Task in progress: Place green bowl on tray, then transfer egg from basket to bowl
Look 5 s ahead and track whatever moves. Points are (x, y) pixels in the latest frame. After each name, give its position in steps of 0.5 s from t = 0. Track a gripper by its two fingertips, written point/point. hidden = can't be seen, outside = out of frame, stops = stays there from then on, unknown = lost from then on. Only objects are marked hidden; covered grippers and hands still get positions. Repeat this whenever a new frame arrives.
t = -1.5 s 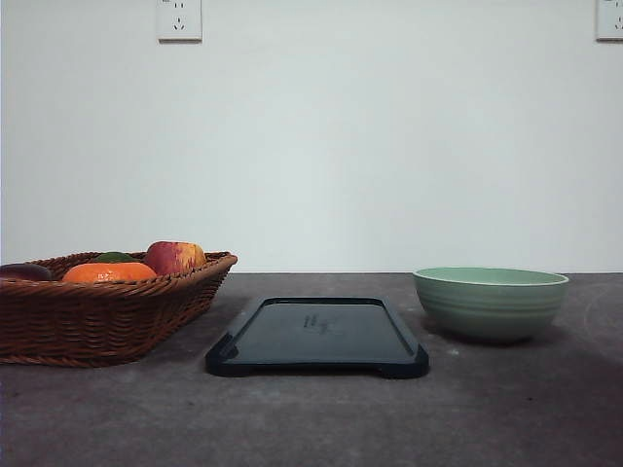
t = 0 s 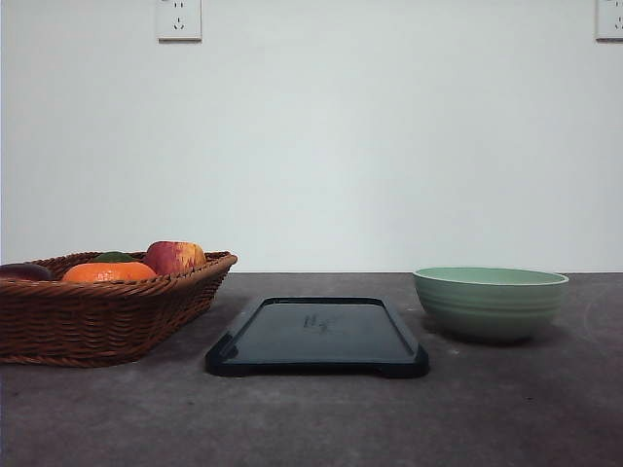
green bowl: (491, 305) (491, 305) (491, 305) (491, 305) (491, 305) (491, 305) (493, 289) (495, 274) (426, 193) (348, 203) (319, 267)
robot's right gripper: outside outside (598, 90)/(598, 90) (581, 121)/(619, 139) (572, 144)/(613, 163) (545, 214)/(583, 226) (539, 291)/(557, 296) (552, 276)/(552, 276) (469, 169)/(469, 169) (385, 200)/(385, 200) (369, 274)/(369, 274)

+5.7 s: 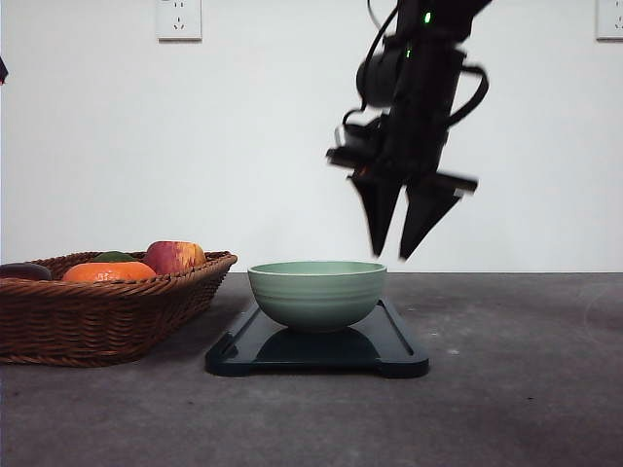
robot's left gripper: outside outside outside outside/(30, 86) (67, 167)/(107, 154) (92, 242)/(133, 235) (104, 276)/(144, 271) (102, 308)/(141, 304) (114, 307)/(130, 305) (114, 266)/(131, 263) (173, 120)/(188, 112)
robot's right gripper: (376, 261)/(394, 264) (391, 161)/(409, 164) (489, 163)/(509, 168) (588, 153)/(612, 159) (588, 150)/(612, 155) stops

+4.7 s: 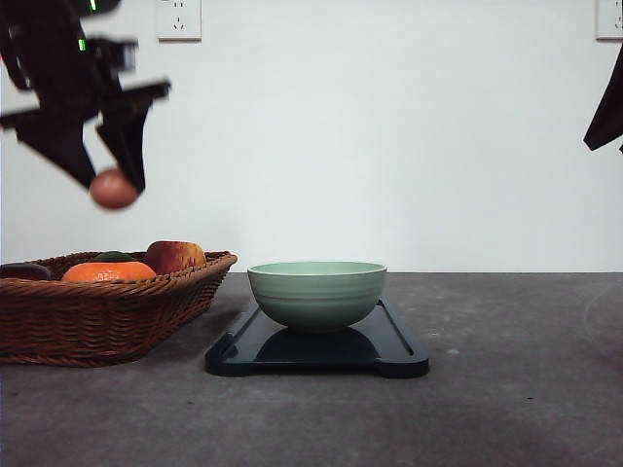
brown egg: (114, 189) (199, 104) (273, 152) (307, 232) (316, 276) hidden hidden hidden hidden hidden hidden
robot's left gripper: (120, 196)/(136, 193) (208, 110)/(222, 101) (282, 155)/(297, 147) (317, 237)/(332, 230) (323, 284)/(339, 280) (317, 304)/(348, 297) (323, 265)/(356, 256) (293, 169)/(326, 156) (130, 183)/(167, 168) outside/(11, 145) outside
robot's right gripper: (586, 146)/(611, 154) (586, 146)/(611, 154) (586, 147)/(611, 154) (594, 157)/(620, 164) (598, 161)/outside (598, 161)/outside (598, 161)/outside (602, 165)/outside (606, 169)/outside (586, 148)/(612, 155) (595, 153)/(597, 154)

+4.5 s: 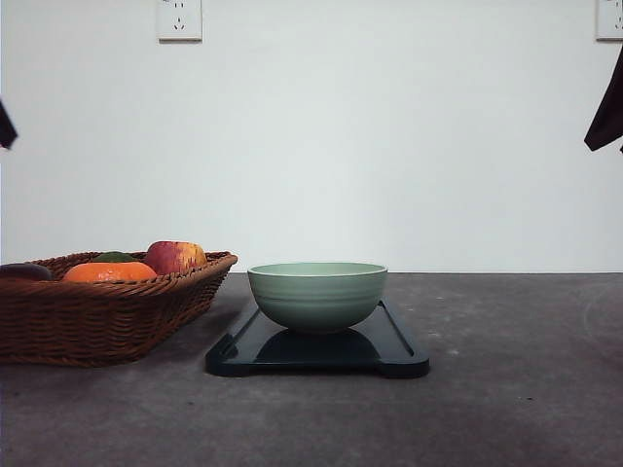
robot's left gripper: outside/(11, 145) outside outside outside outside stops
robot's right gripper: (586, 148)/(612, 155) (595, 153)/(597, 154) (583, 140)/(585, 141) (583, 140)/(585, 141) (583, 140)/(585, 140) (583, 139)/(585, 140) (621, 131)/outside outside outside stops

